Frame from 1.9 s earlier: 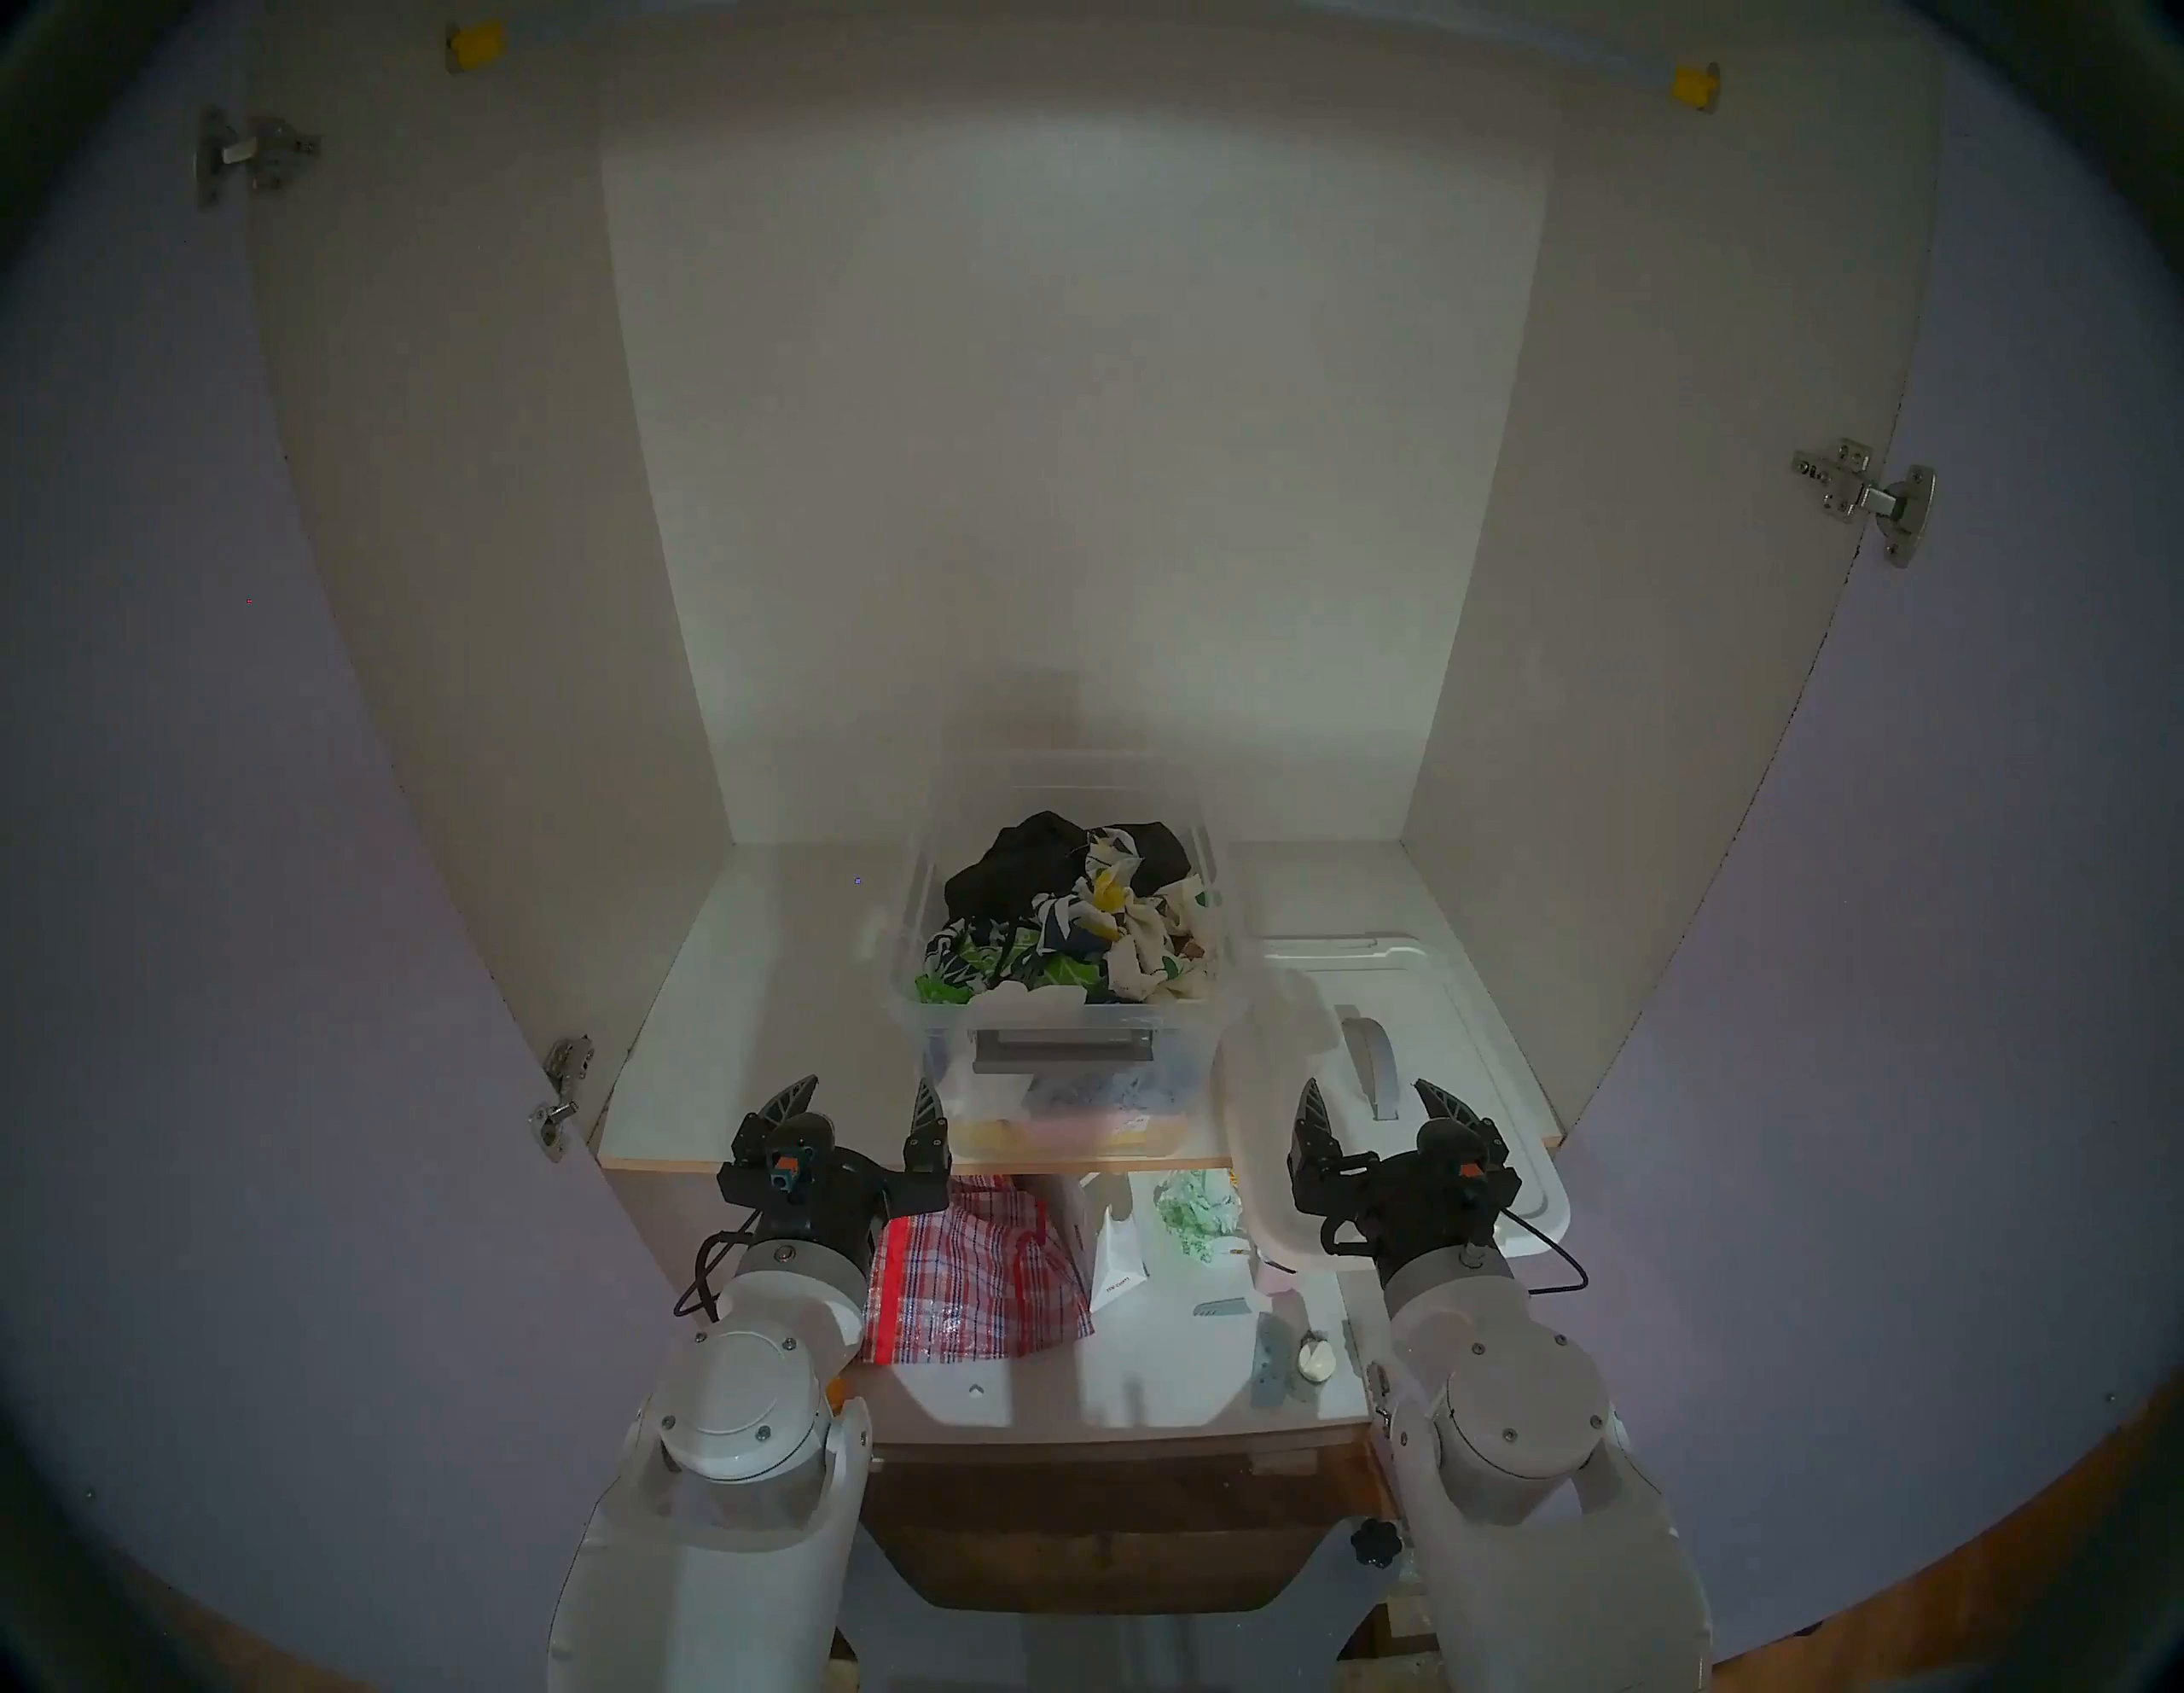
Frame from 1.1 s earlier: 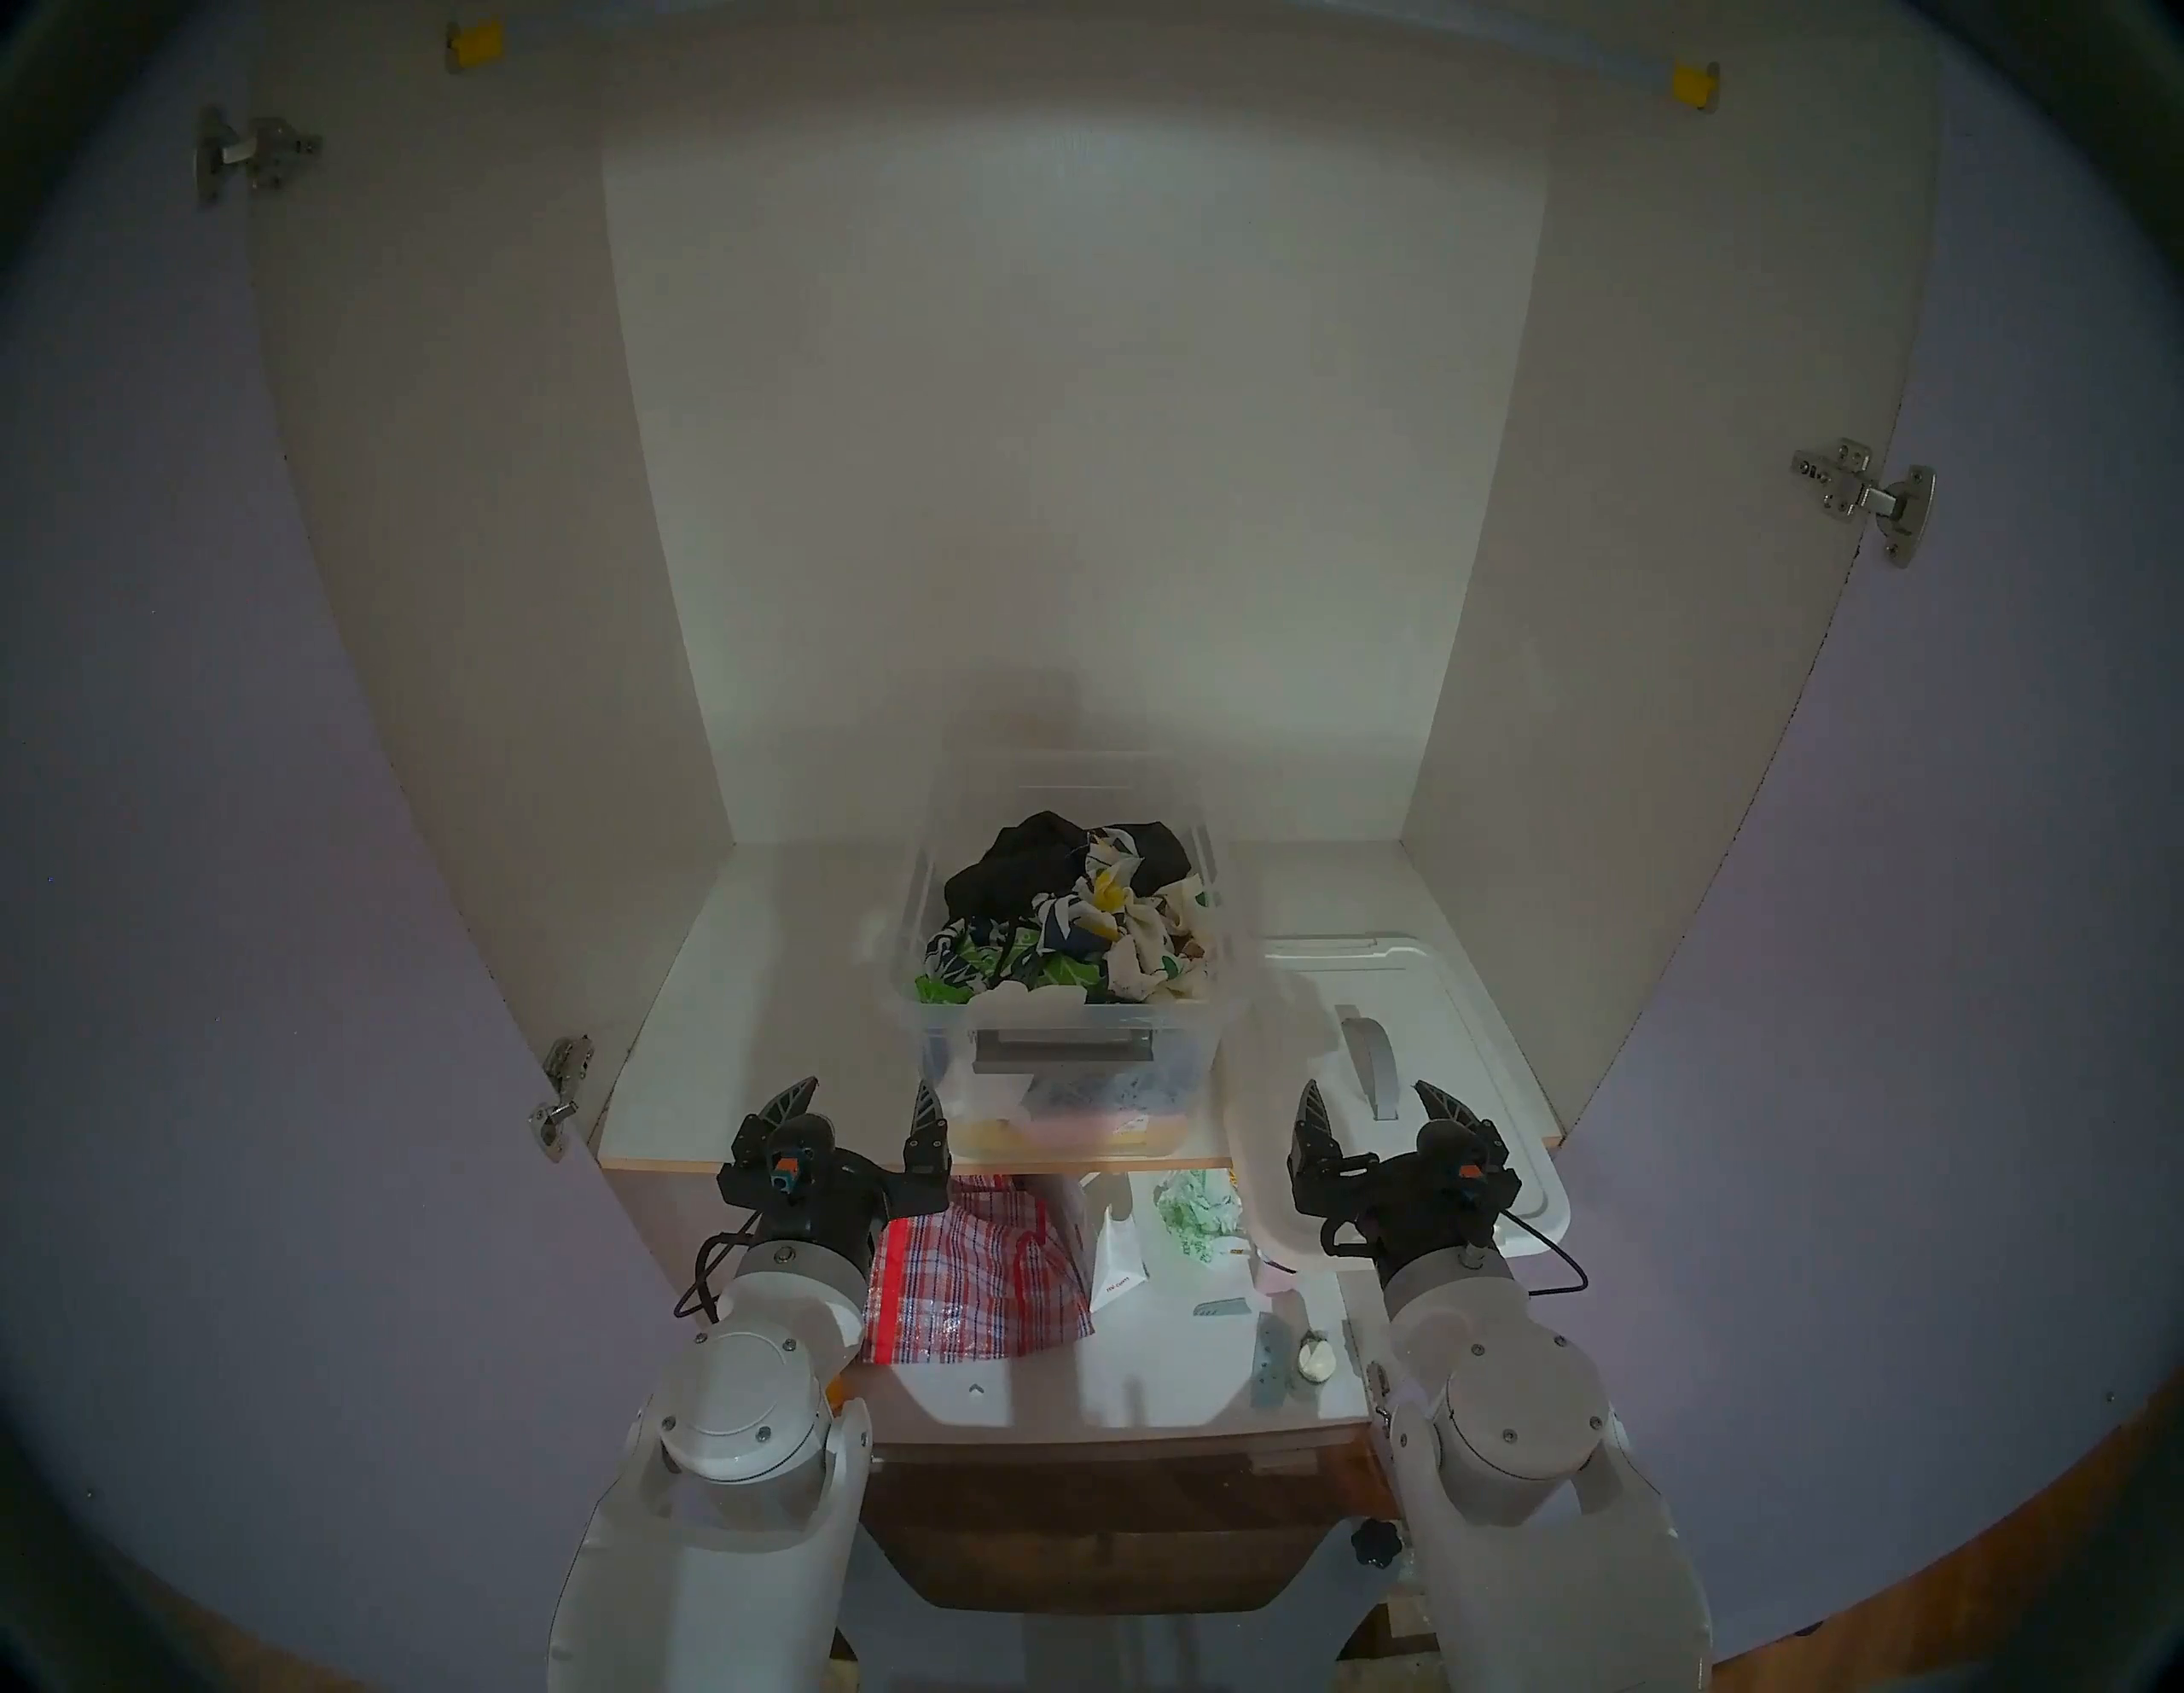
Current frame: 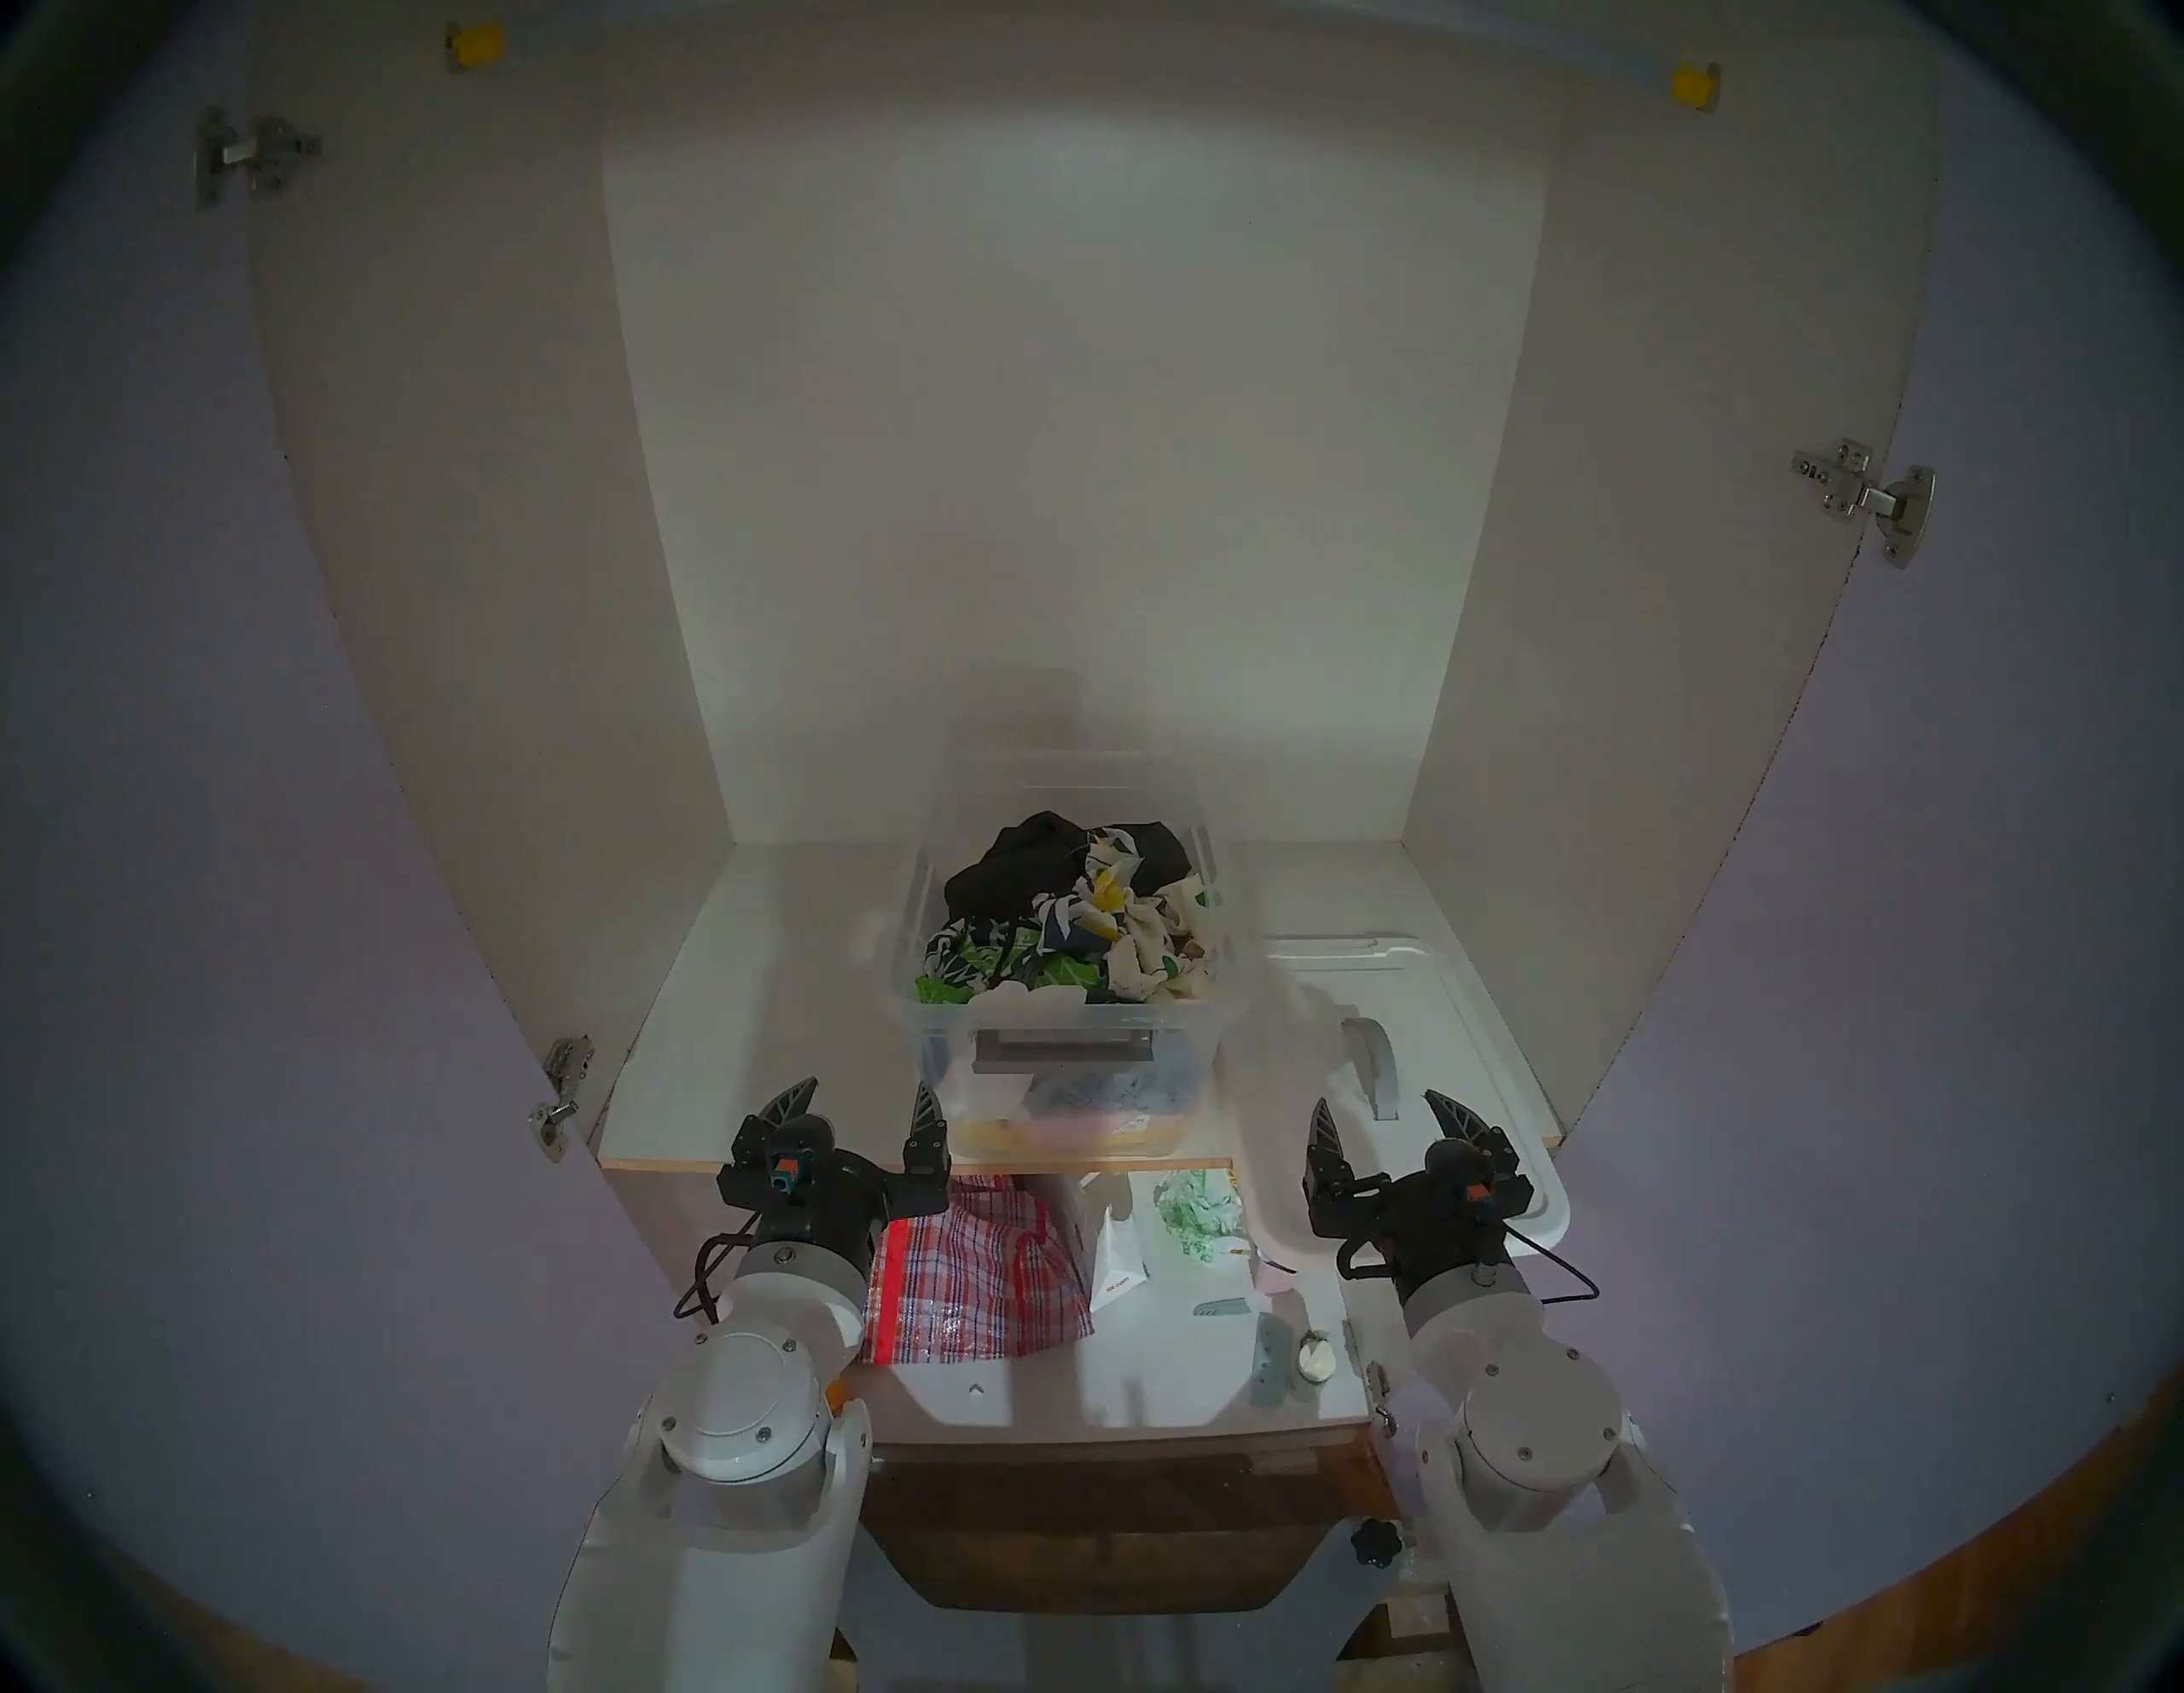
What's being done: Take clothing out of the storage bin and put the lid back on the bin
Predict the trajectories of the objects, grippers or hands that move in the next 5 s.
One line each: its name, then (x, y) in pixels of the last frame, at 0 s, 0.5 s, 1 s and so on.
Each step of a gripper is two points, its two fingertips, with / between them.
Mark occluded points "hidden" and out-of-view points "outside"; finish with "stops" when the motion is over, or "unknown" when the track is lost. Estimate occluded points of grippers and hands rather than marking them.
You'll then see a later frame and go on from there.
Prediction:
robot's left gripper: (811, 1079)/(915, 1082) (796, 1090)/(900, 1095) (754, 1111)/(856, 1123) (781, 1027)/(882, 1045) (805, 959)/(903, 980) (800, 840)/(898, 861) (878, 850)/(963, 866) (953, 822)/(1033, 838) (1021, 814)/(1095, 846) (1020, 892)/(1088, 928) (1056, 929)/(1059, 931)

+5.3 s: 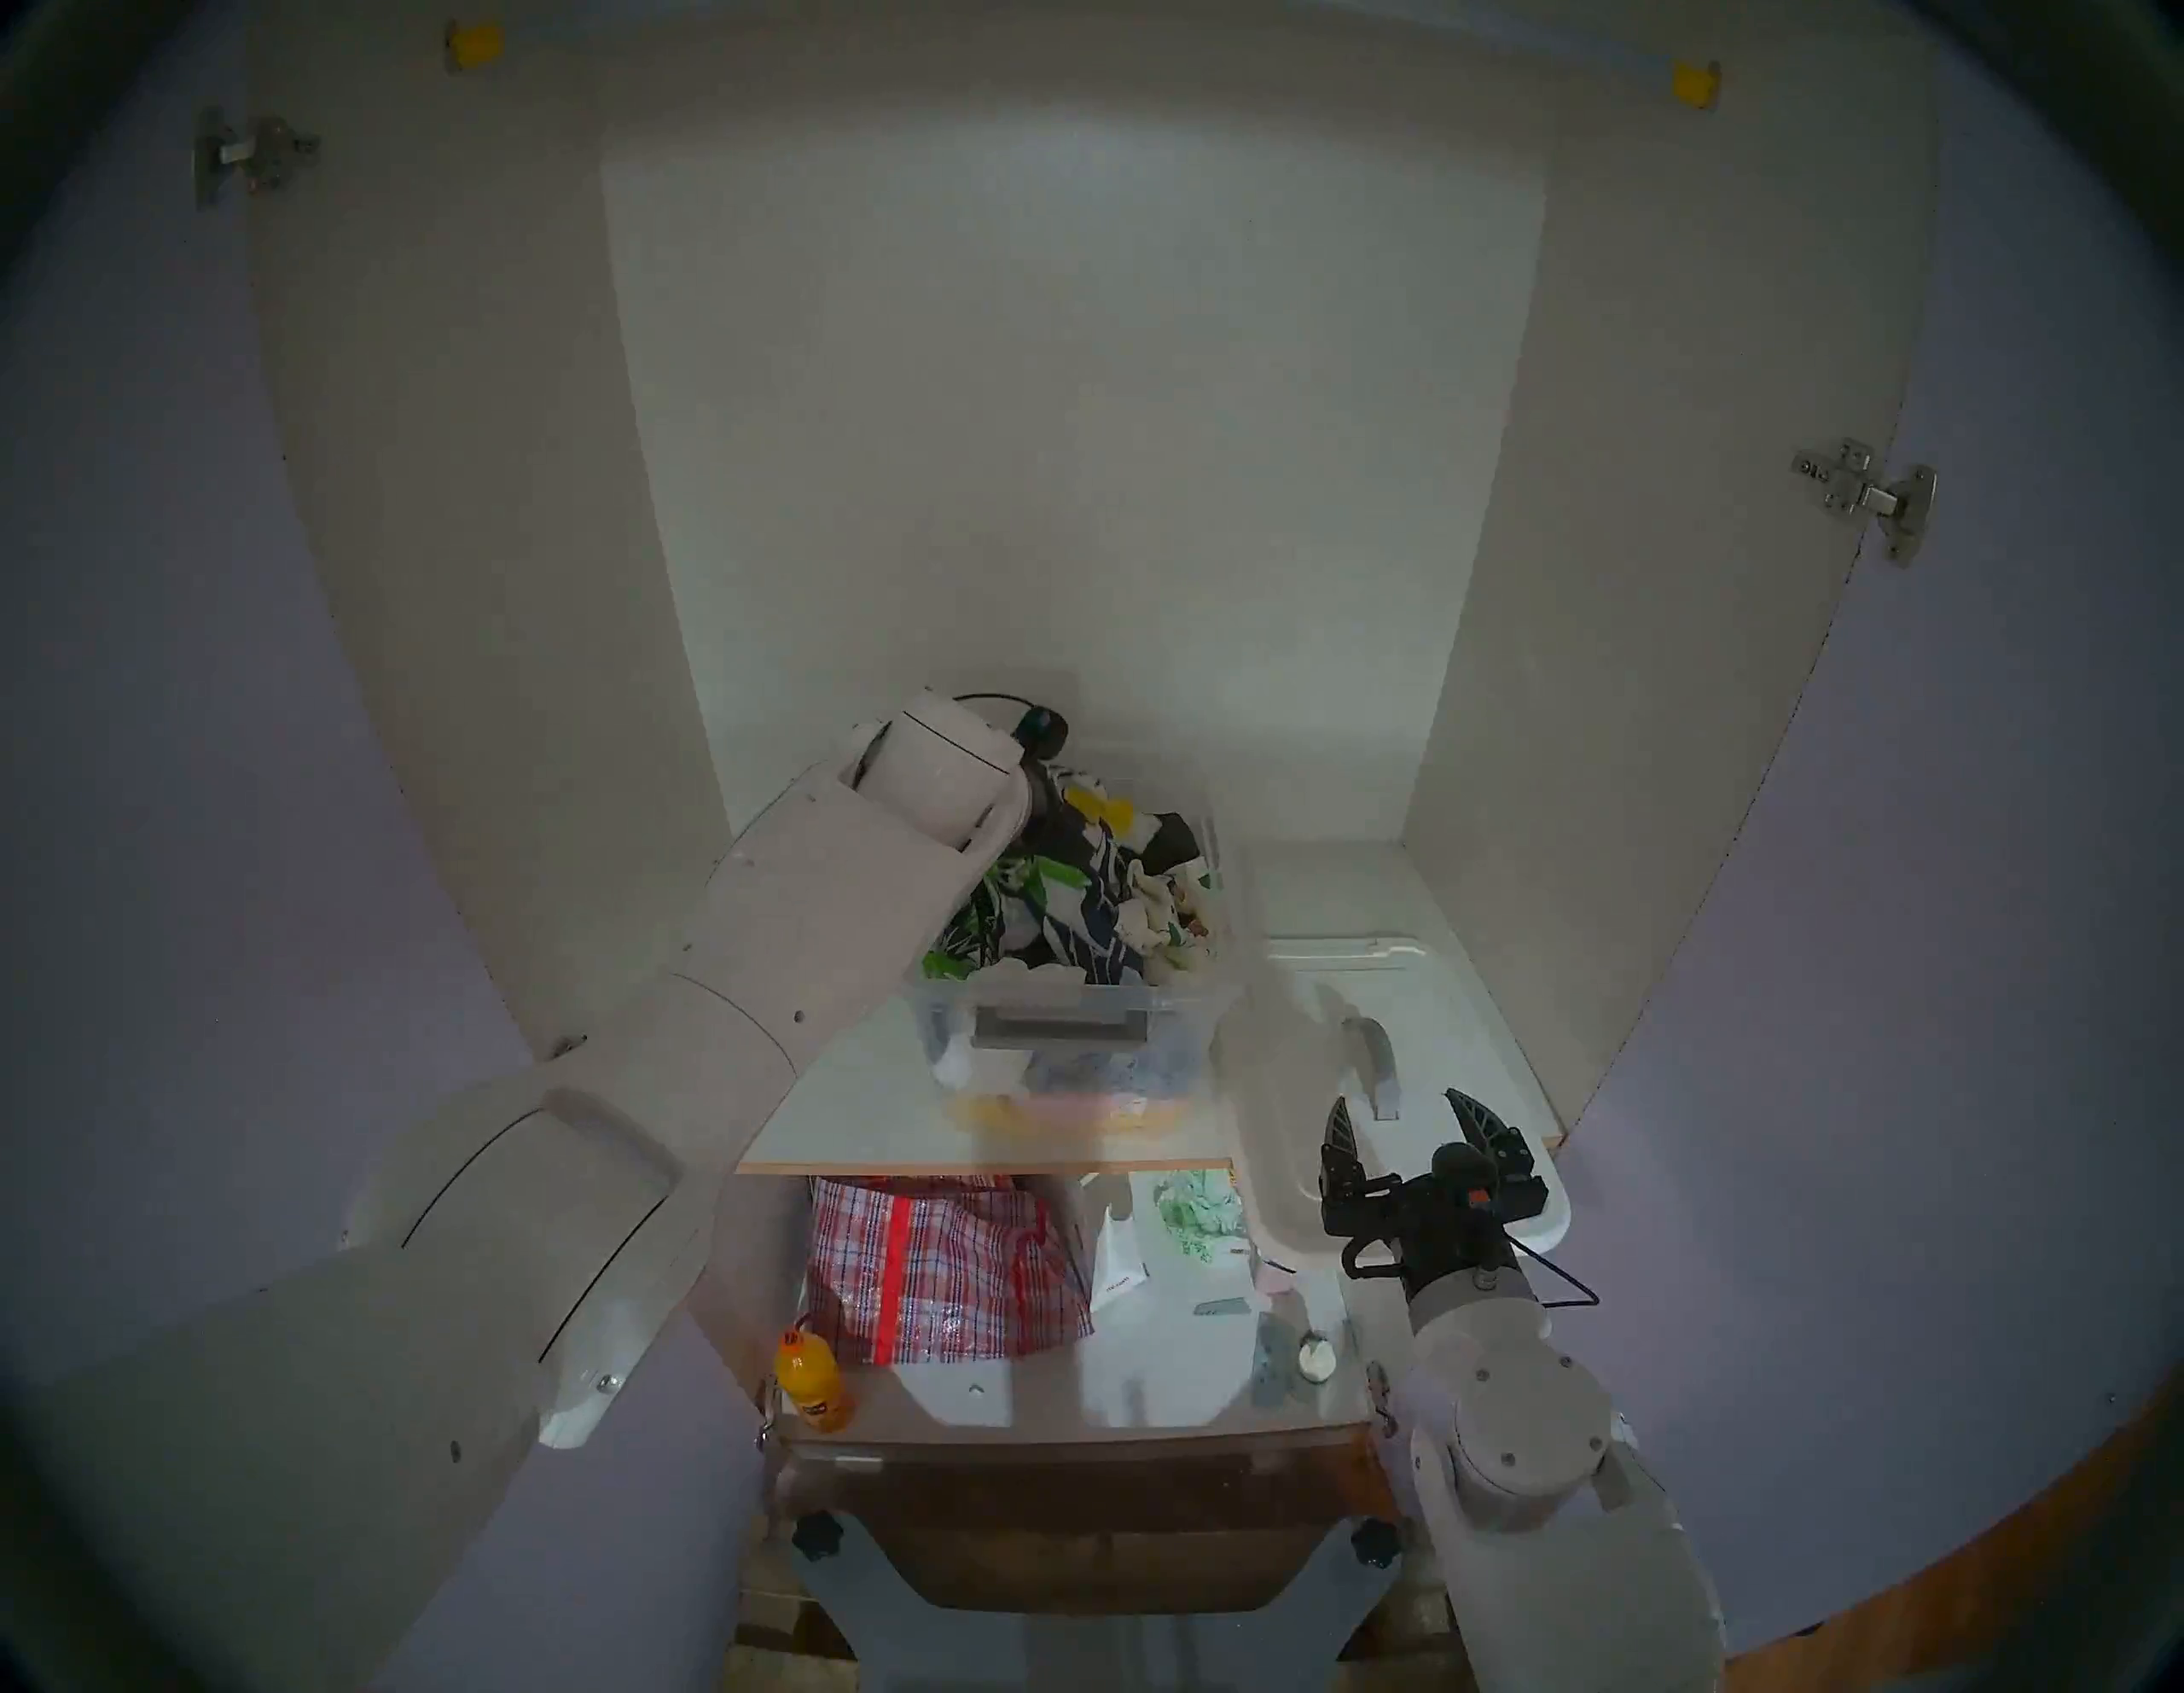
leaf-patterned clothing: (1034, 881) (988, 829) (897, 741) (807, 819) (723, 942) (743, 973) (771, 988) stops
robot's left gripper: (1043, 813)/(1047, 815) (952, 669)/(956, 671) (786, 509)/(791, 510) (622, 463)/(627, 465) (695, 709)/(699, 711) (681, 787)/(684, 789) (705, 746)/(778, 793) (706, 739)/(795, 760) stops
robot's right gripper: (1440, 1098)/(1339, 1106) (1440, 1099)/(1339, 1106) (1441, 1099)/(1339, 1106) (1441, 1099)/(1339, 1106) (1441, 1099)/(1339, 1106) (1441, 1099)/(1339, 1106) (1441, 1099)/(1339, 1106) (1560, 954)/(1450, 973) (1512, 983)/(1412, 1006) (1489, 980)/(1395, 992) (1473, 1051)/(1382, 1056)

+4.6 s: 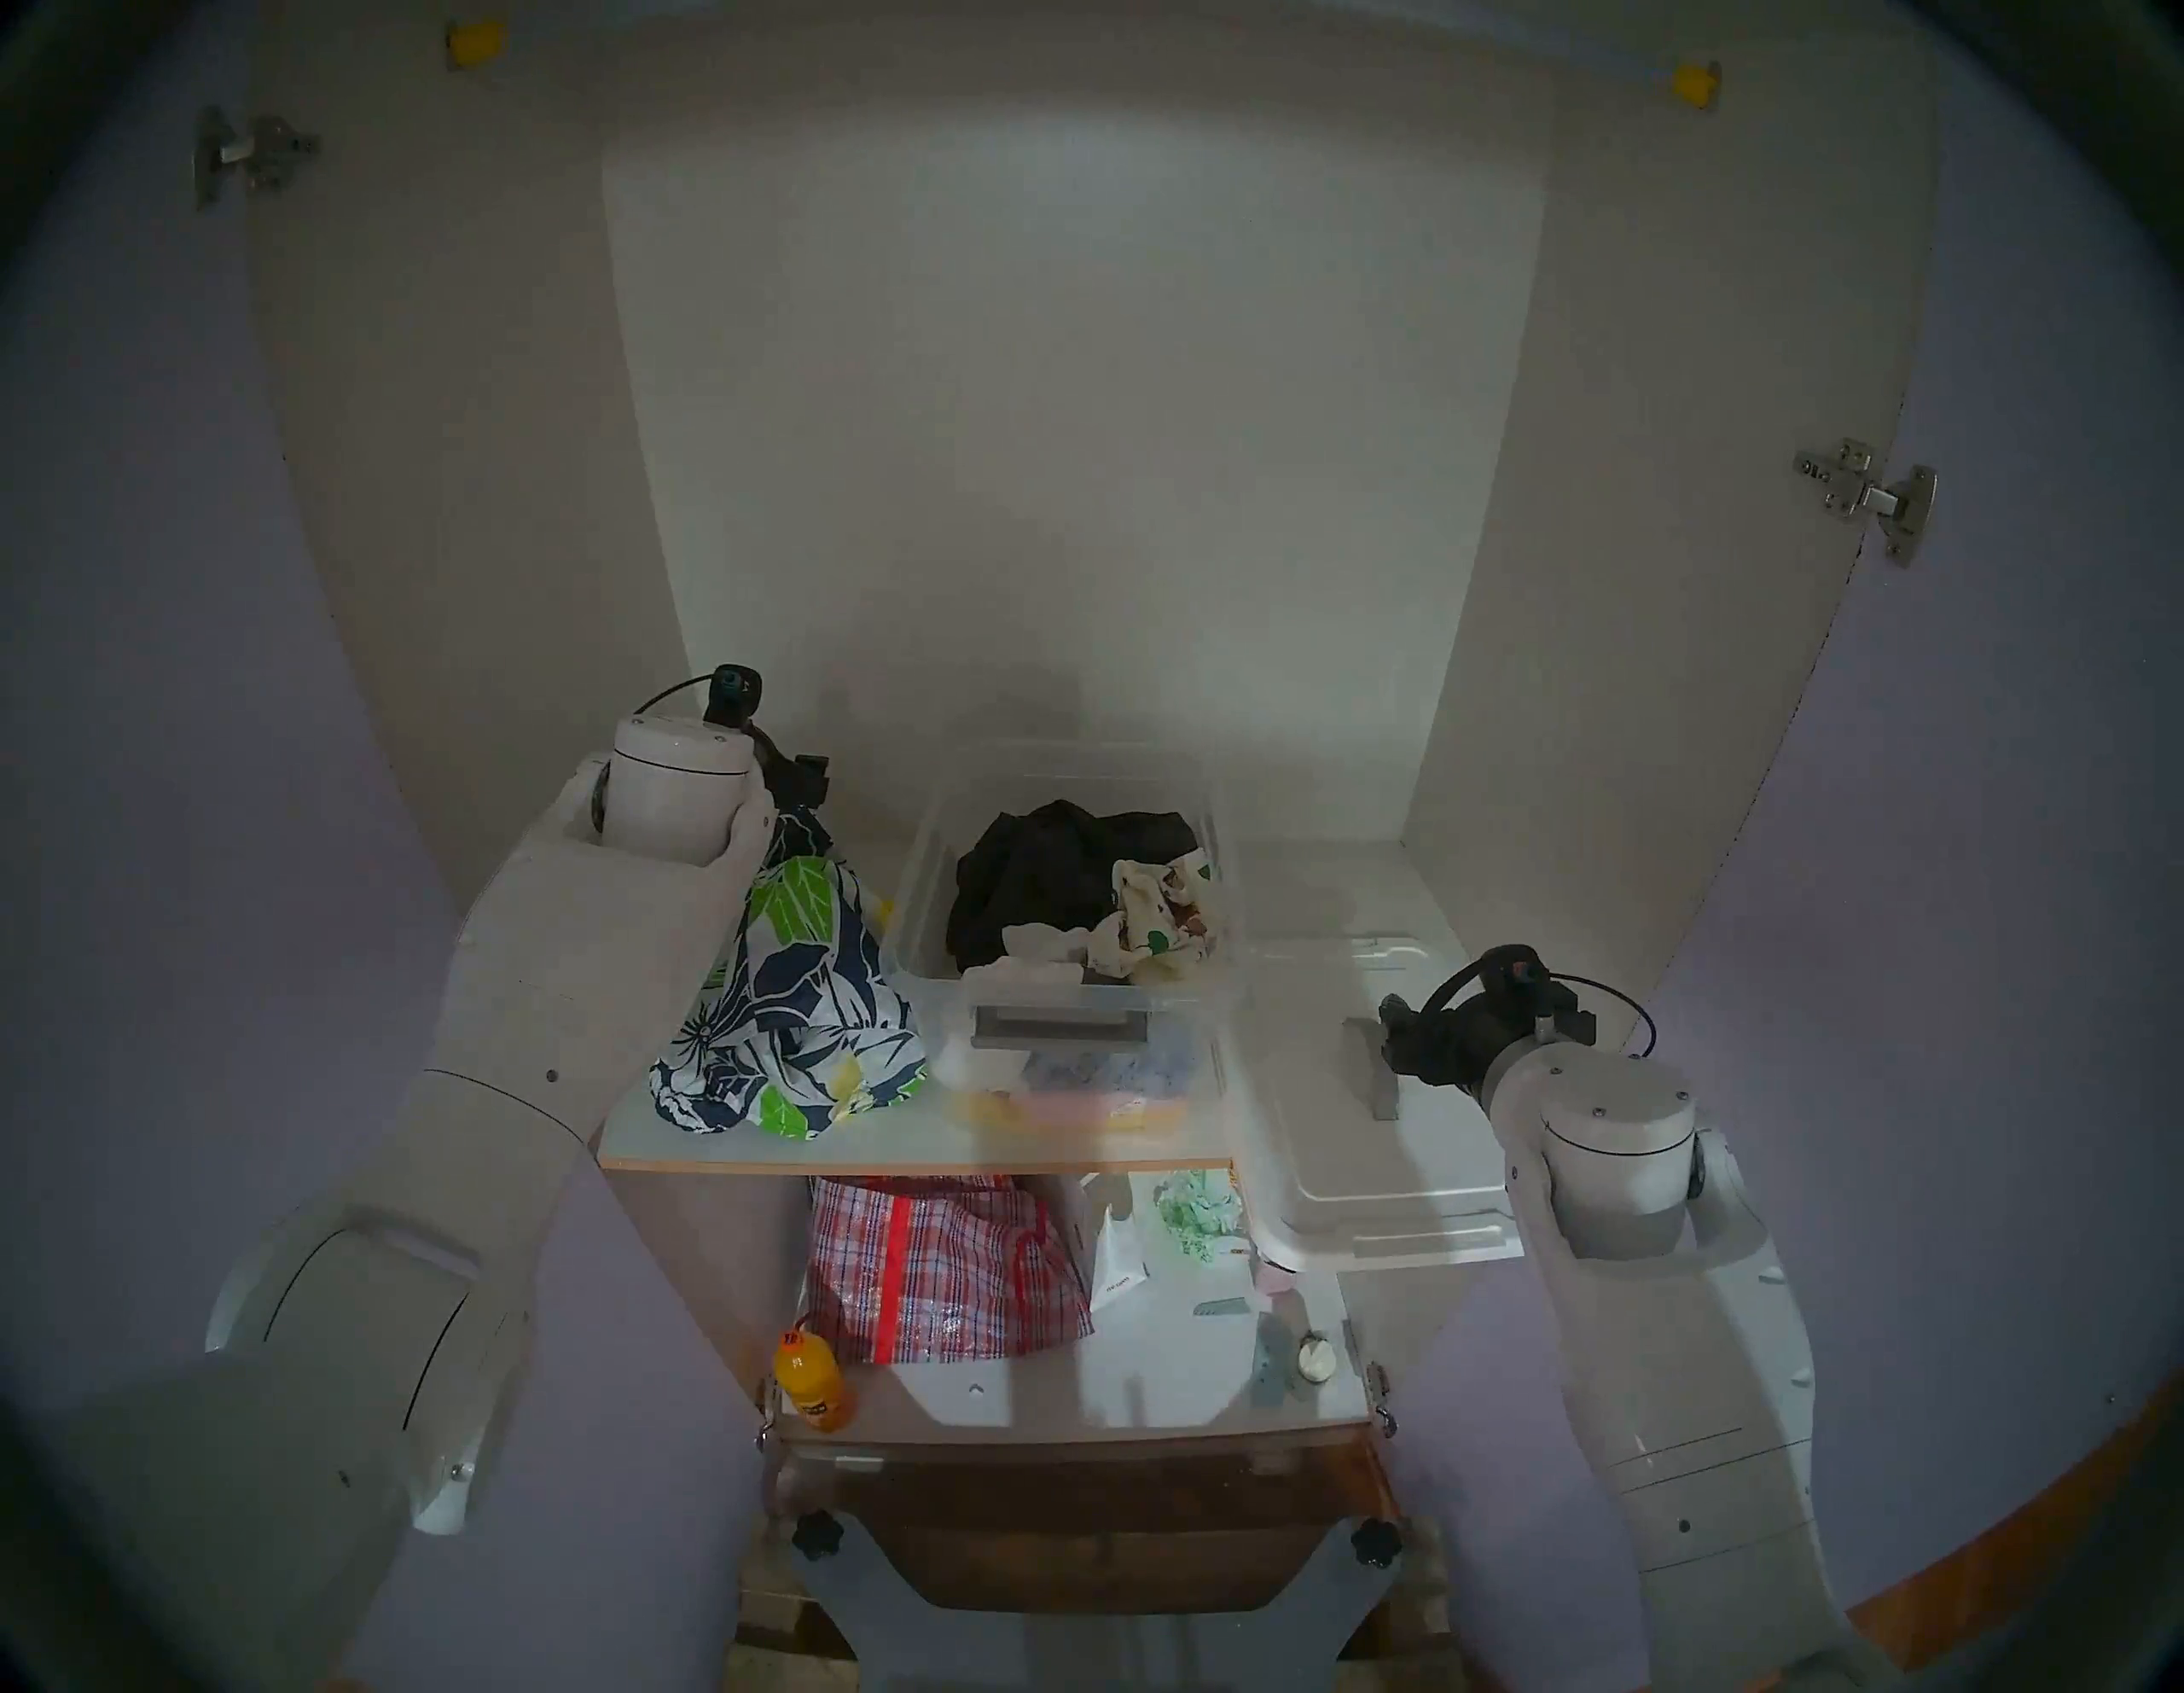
white lid with grey handle: (1389, 1096) (1389, 1096) (1389, 1096) (1392, 1099) (1401, 1110) (1405, 1116) (1403, 1116) (1404, 1116) (1406, 1119) (1395, 1111) (1403, 1027)
robot's right gripper: (1484, 992)/(1390, 1003) (1469, 1046)/(1378, 1051) (1454, 1043)/(1368, 1039) (1435, 1103)/(1352, 1105) (1465, 1139)/(1381, 1151) (1505, 1153)/(1418, 1169) (1446, 1100)/(1361, 1106) (1412, 1107)/(1332, 1113) (1397, 1068)/(1319, 1074) (1375, 1071)/(1362, 1072) (1449, 1008)/(1437, 1007)

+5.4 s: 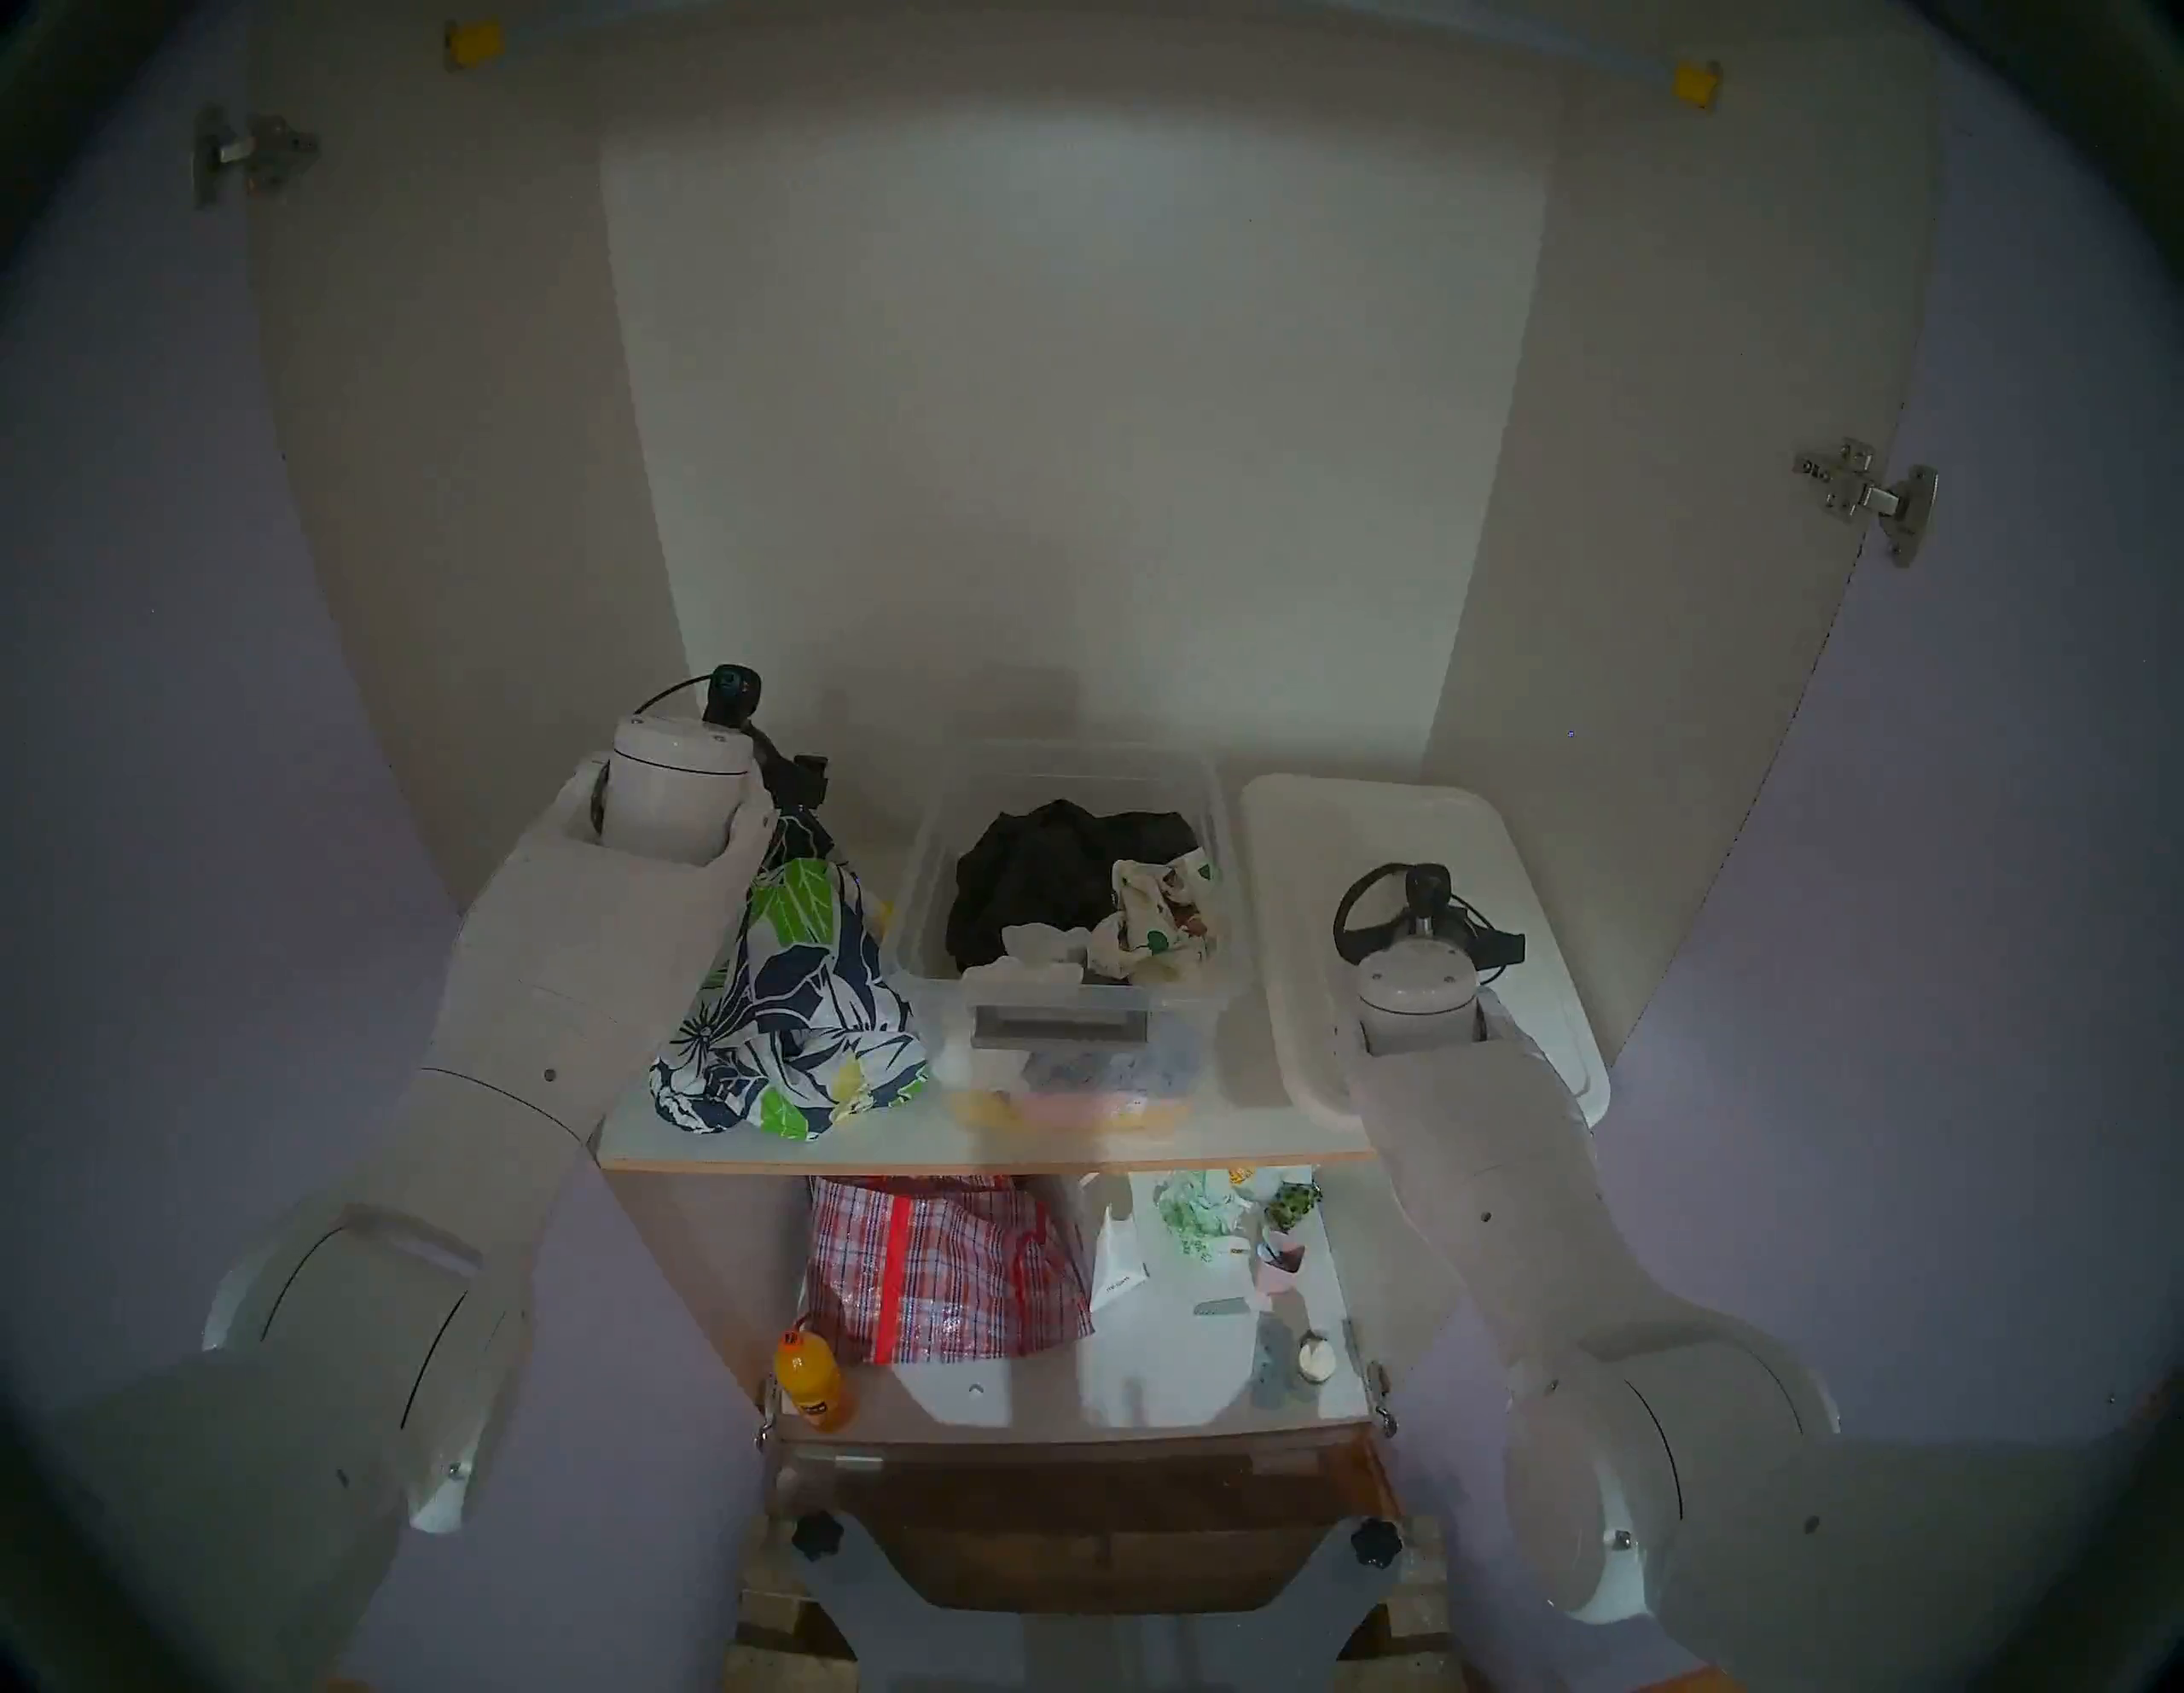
white lid with grey handle: (1413, 946) (1413, 862) (1372, 825) (1249, 817) (1159, 842) (1117, 862) (1091, 855) (1093, 865) (1095, 870) (1083, 877) (1075, 887)
robot's right gripper: (1441, 915)/(1430, 915) (1441, 790)/(1430, 789) (1412, 779)/(1400, 779) (1282, 771)/(1270, 770) (1181, 761)/(1170, 763) (1146, 815)/(1136, 817) (1113, 793)/(1102, 796) (1111, 808)/(1102, 810) (1126, 818)/(1117, 820) (1082, 799)/(1075, 801) (1088, 788)/(1015, 825)

